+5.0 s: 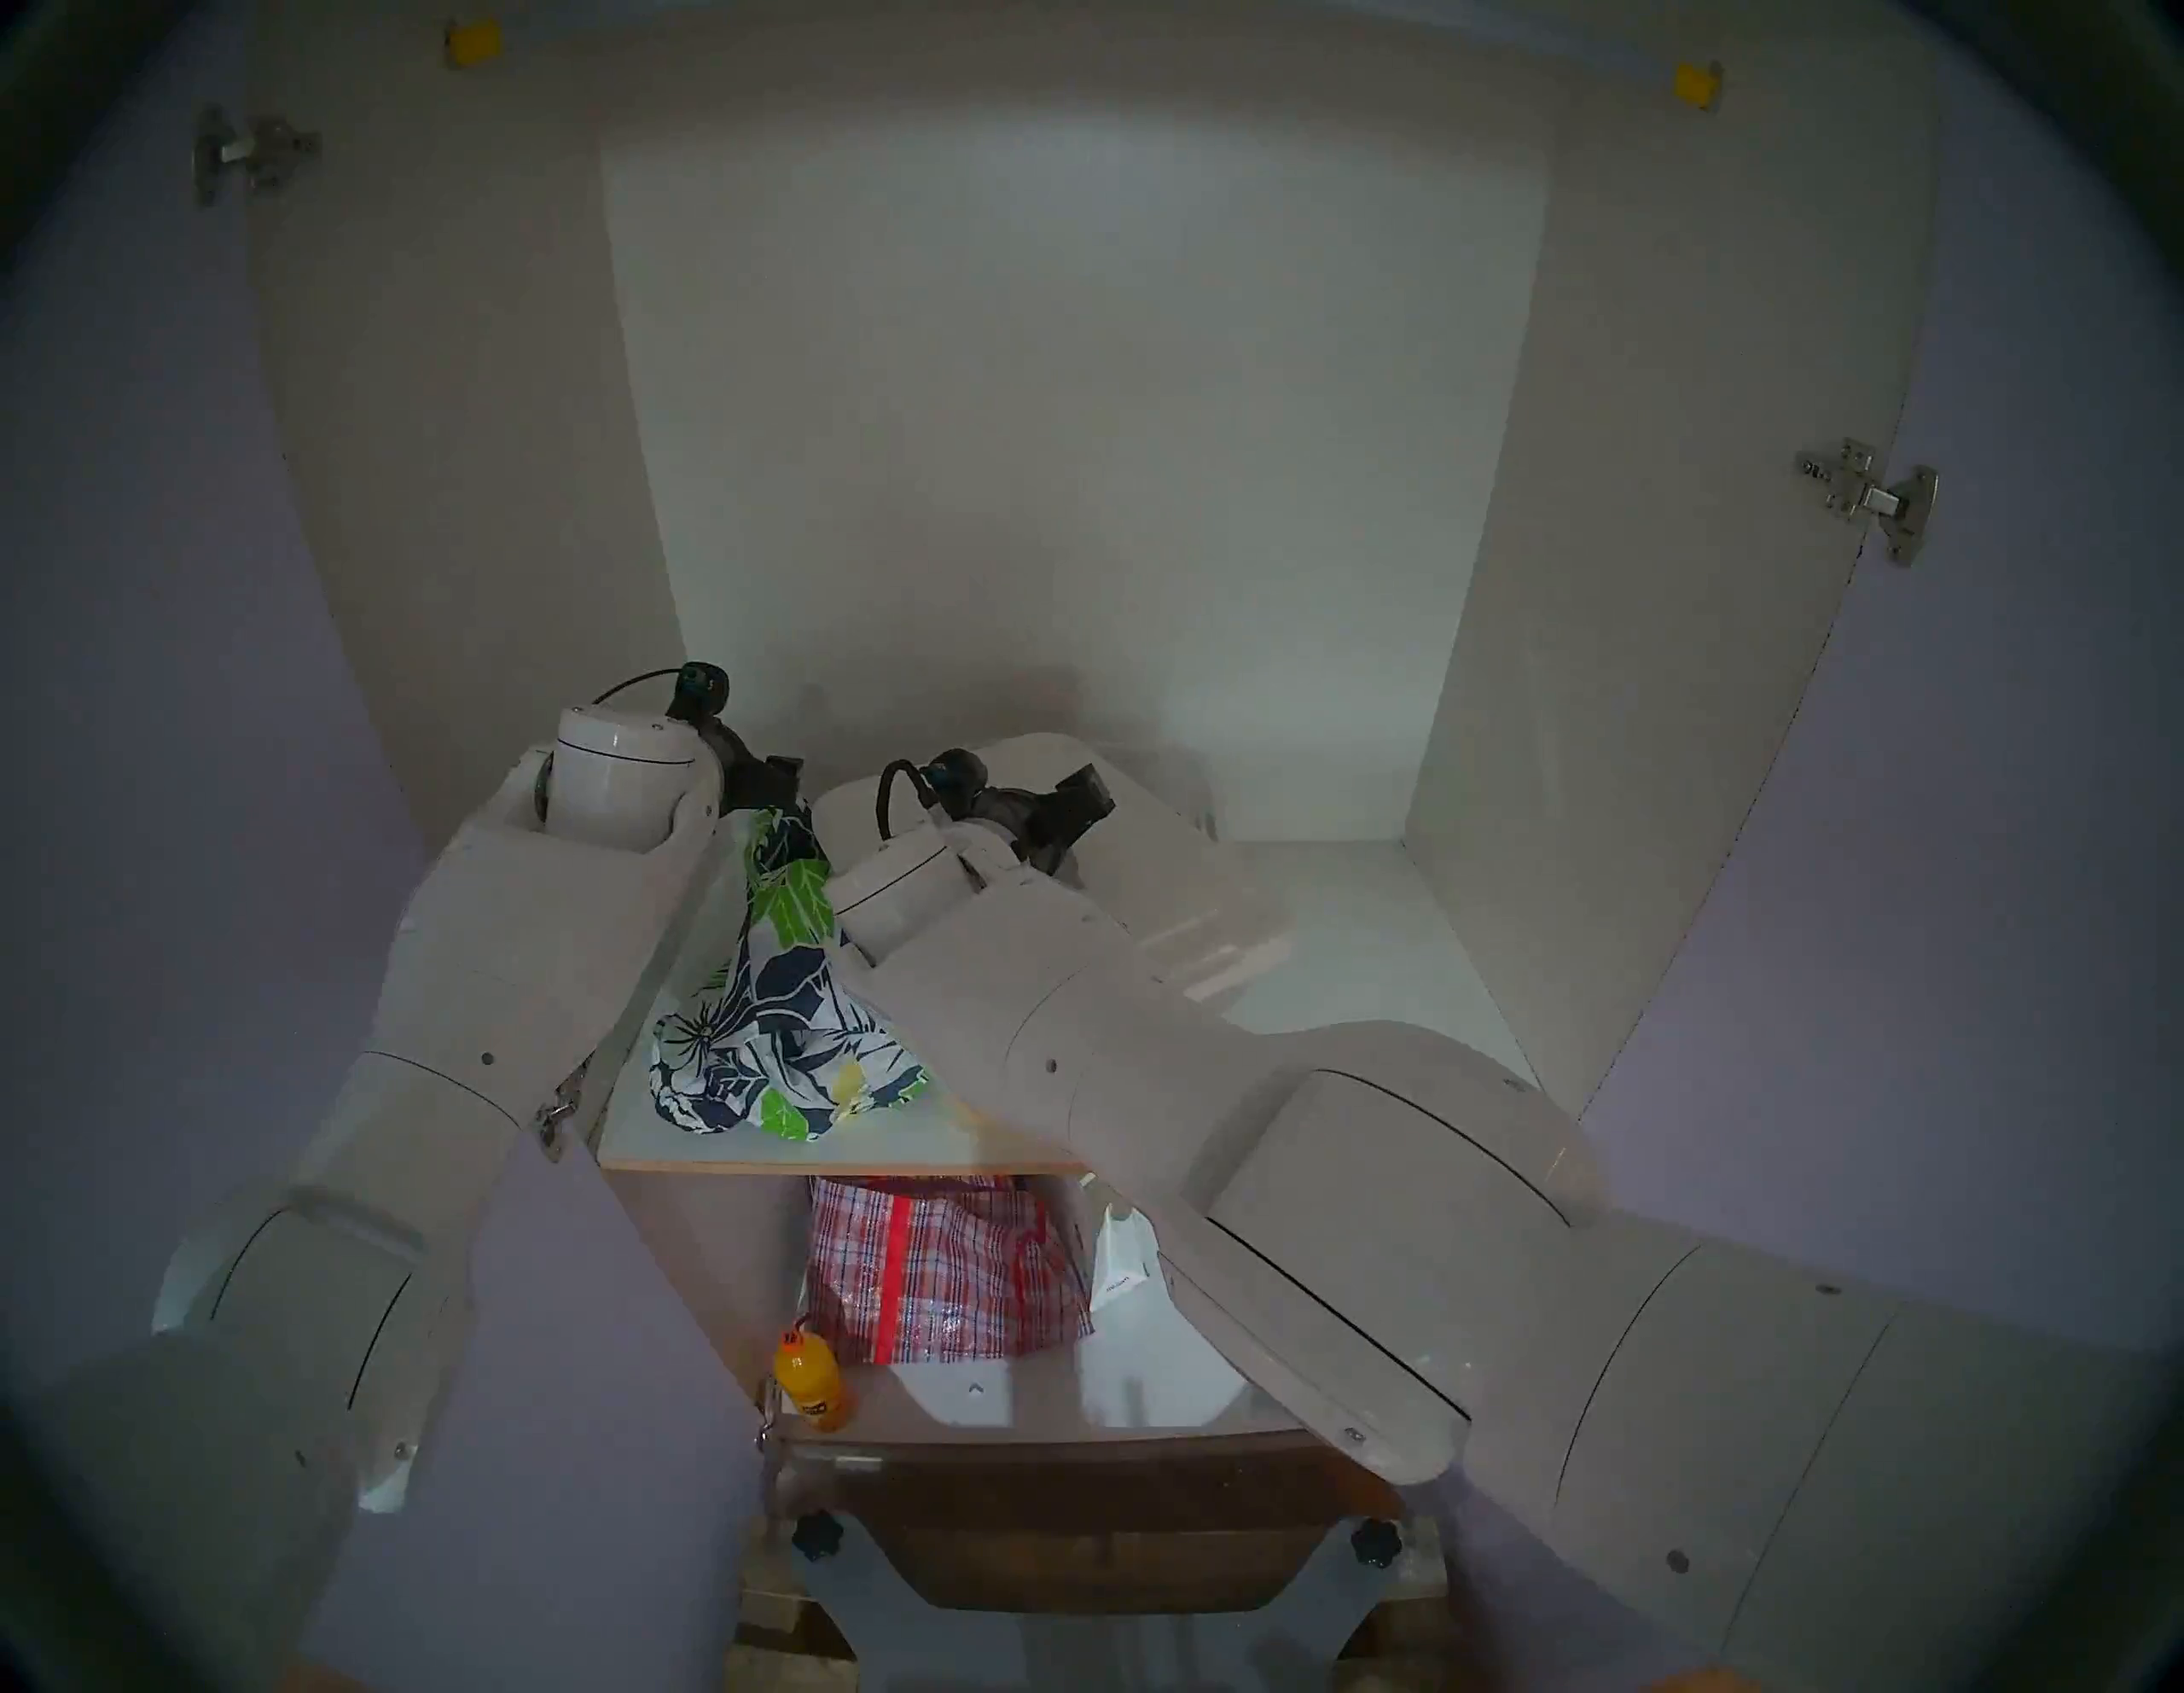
robot's right gripper: (1088, 788)/(1015, 825) (1110, 765)/(1033, 797) (1122, 787)/(1038, 803) (1102, 780)/(1016, 793) (1143, 736)/(1051, 733) (1228, 759)/(1139, 760) (1306, 761)/(1218, 769) (1280, 798)/(1193, 809) (1291, 822)/(1205, 839) (1284, 865)/(1195, 885) (1280, 882)/(1187, 893)

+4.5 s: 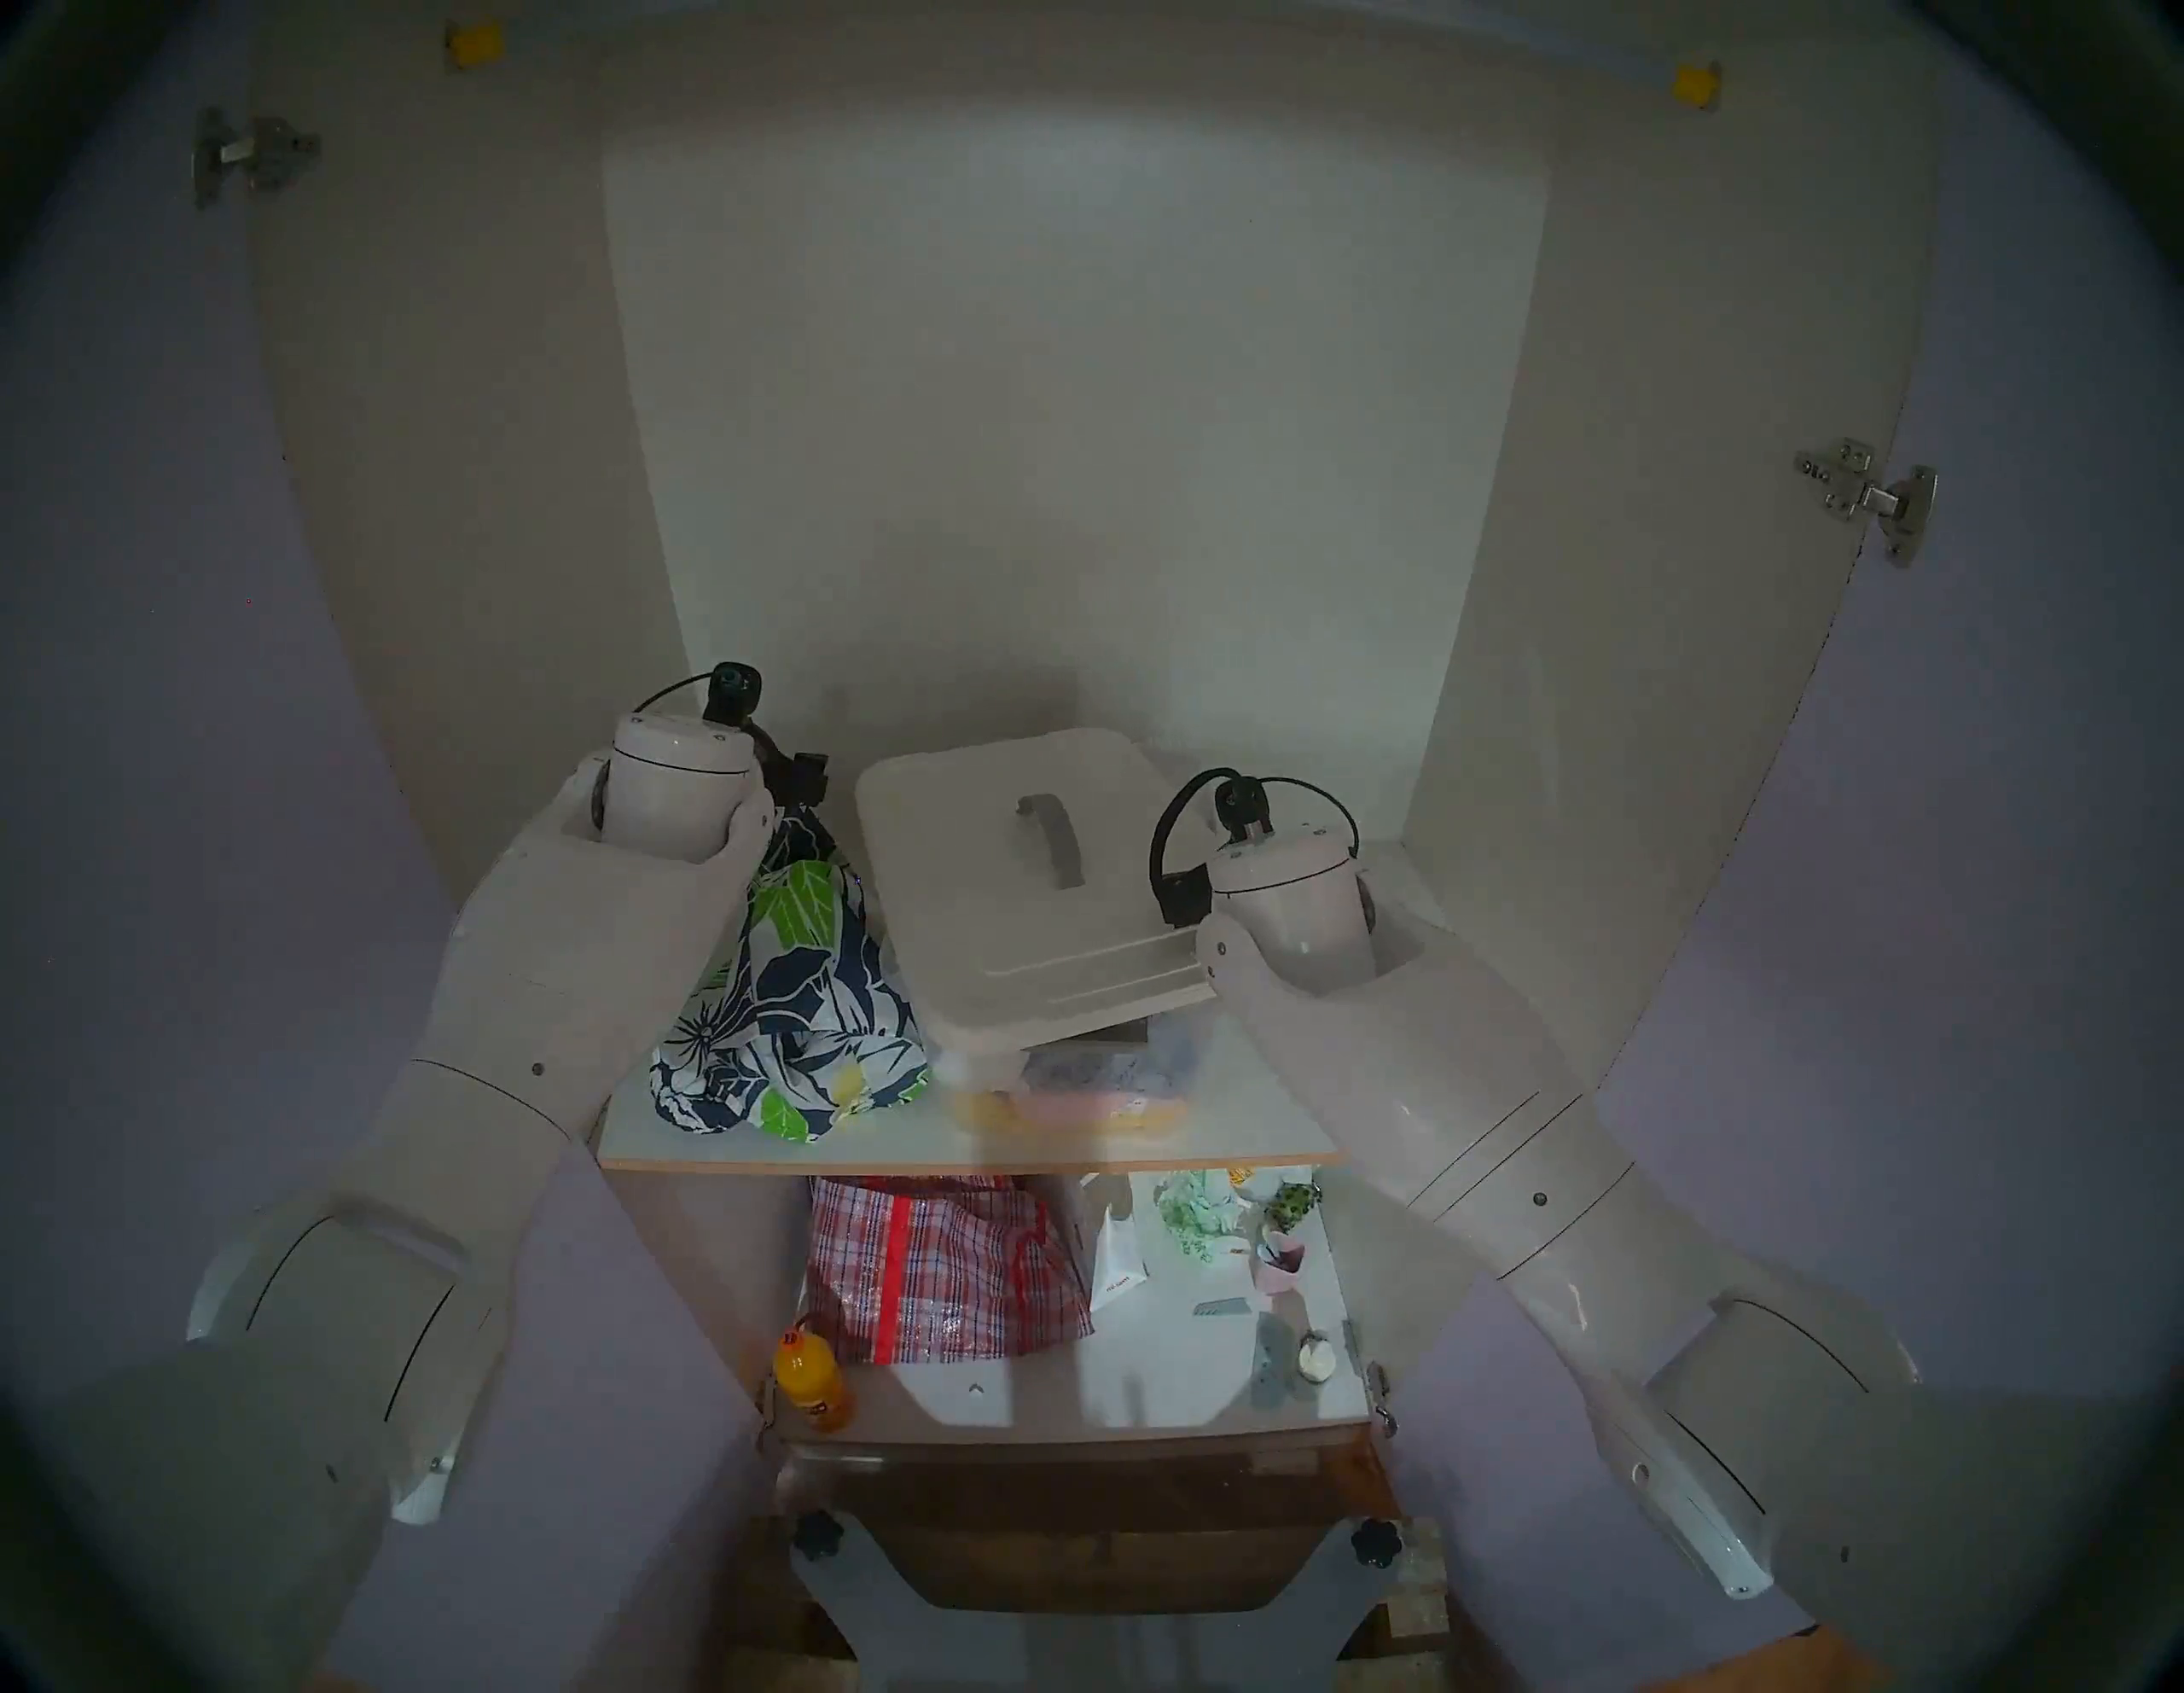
robot's left gripper: (703, 737)/(793, 756) (703, 737)/(793, 756) (703, 737)/(793, 756) (703, 737)/(793, 756) (760, 738)/(847, 754) (815, 709)/(901, 718) (891, 733)/(976, 733) (934, 749)/(1019, 750) (980, 766)/(1067, 771) (986, 783)/(1074, 786) (1008, 829)/(1093, 849)
robot's right gripper: (1284, 865)/(1195, 885) (1280, 882)/(1187, 893) (1302, 871)/(1213, 877) (1375, 851)/(1290, 853) (1407, 863)/(1324, 866) (1406, 877)/(1325, 882) (1408, 841)/(1329, 846) (1409, 839)/(1331, 845) (1406, 844)/(1328, 849) (1428, 841)/(1351, 844) (1439, 834)/(1361, 838)

